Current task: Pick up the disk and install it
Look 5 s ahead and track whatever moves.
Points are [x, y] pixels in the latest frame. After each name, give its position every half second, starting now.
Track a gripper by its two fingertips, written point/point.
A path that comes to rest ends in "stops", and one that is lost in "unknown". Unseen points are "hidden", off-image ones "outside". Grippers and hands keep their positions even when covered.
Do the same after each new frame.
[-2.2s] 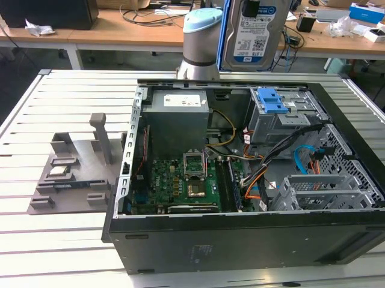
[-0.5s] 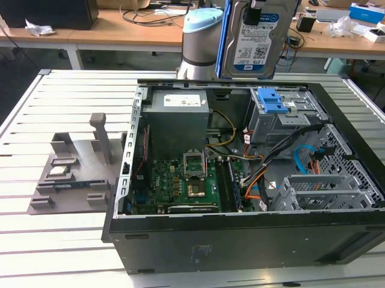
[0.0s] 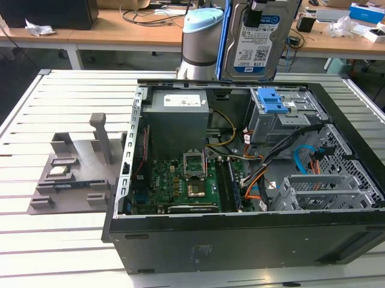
hard disk in blue caddy: [254, 37] [255, 39] [256, 41] [257, 43] [258, 44] [258, 46] [259, 47] [260, 49] [261, 50] [262, 52] [263, 54]
black two-finger gripper: [251, 26]/[250, 22] [252, 29]/[251, 24] [253, 31]/[252, 26] [253, 33]/[252, 28] [254, 35]/[253, 30] [255, 36]/[254, 31] [255, 38]/[254, 33] [256, 39]/[255, 35] [257, 41]/[256, 37] [258, 44]/[256, 38] [259, 46]/[257, 41]

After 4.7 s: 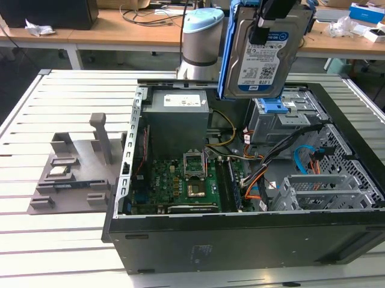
hard disk in blue caddy: [262, 53] [264, 55] [266, 58] [267, 61] [269, 64] [270, 66] [272, 69] [274, 72] [276, 75] [278, 79] [281, 84]
black two-finger gripper: [258, 44]/[256, 39] [260, 47]/[258, 42] [261, 50]/[259, 45] [263, 54]/[261, 48] [264, 57]/[262, 51] [266, 60]/[263, 54] [267, 63]/[265, 57] [268, 66]/[266, 60] [270, 69]/[268, 63] [273, 74]/[270, 67] [275, 80]/[273, 73]

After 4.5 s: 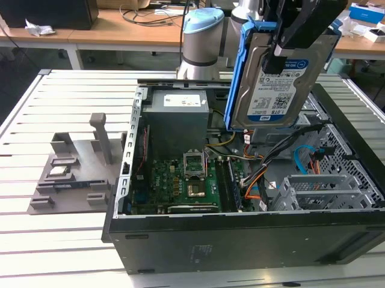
hard disk in blue caddy: [278, 79] [281, 84] [284, 90] [287, 95] [290, 101] [294, 110] [296, 115] [298, 121] [301, 127] [305, 129] [313, 131]
black two-finger gripper: [273, 74]/[270, 67] [275, 80]/[273, 73] [278, 86]/[275, 79] [280, 92]/[277, 85] [282, 98]/[279, 91] [285, 109]/[282, 100] [287, 115]/[284, 106] [289, 121]/[285, 112] [291, 128]/[287, 119] [294, 130]/[290, 121] [302, 132]/[298, 122]

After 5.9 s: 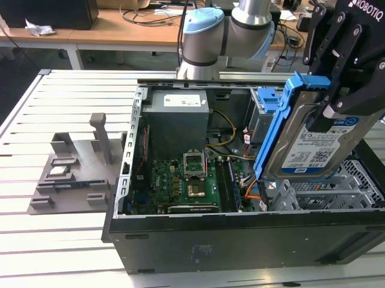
hard disk in blue caddy: [329, 131] [337, 131] [343, 131] [347, 132] [351, 132] [355, 133] [355, 135] [354, 136] [354, 137] [354, 139] [359, 136]
black two-finger gripper: [318, 132]/[313, 122] [326, 132]/[321, 122] [332, 132]/[327, 123] [336, 133]/[331, 123] [340, 133]/[336, 124] [345, 134]/[340, 124] [344, 135]/[340, 126] [344, 136]/[339, 127] [344, 138]/[339, 128] [343, 139]/[339, 130] [349, 135]/[344, 126]

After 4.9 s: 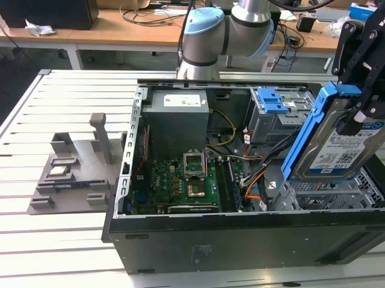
hard disk in blue caddy: [357, 136] [365, 138] [368, 139] [368, 139] [367, 141] [366, 142] [365, 144] [361, 149] [356, 155] [351, 161] [348, 166]
black two-finger gripper: [347, 135]/[342, 125] [354, 137]/[349, 128] [357, 138]/[352, 128] [357, 138]/[352, 128] [357, 140]/[351, 130] [356, 141]/[351, 132] [356, 142]/[350, 133] [351, 148]/[346, 139] [346, 155]/[342, 146] [341, 161]/[337, 153] [337, 166]/[333, 158]

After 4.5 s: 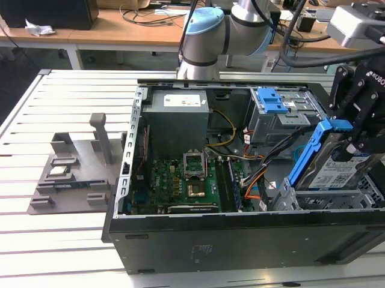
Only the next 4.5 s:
hard disk in blue caddy: [351, 161] [348, 166] [344, 170] [334, 180] [313, 202] stops
black two-finger gripper: [341, 161]/[337, 153] [337, 166]/[333, 158] [334, 170]/[330, 162] [332, 172]/[326, 163] [331, 171]/[319, 158] [329, 168]/[322, 160] [327, 166]/[324, 162] [328, 166]/[324, 162] [335, 165]/[332, 161] [342, 165]/[338, 161]

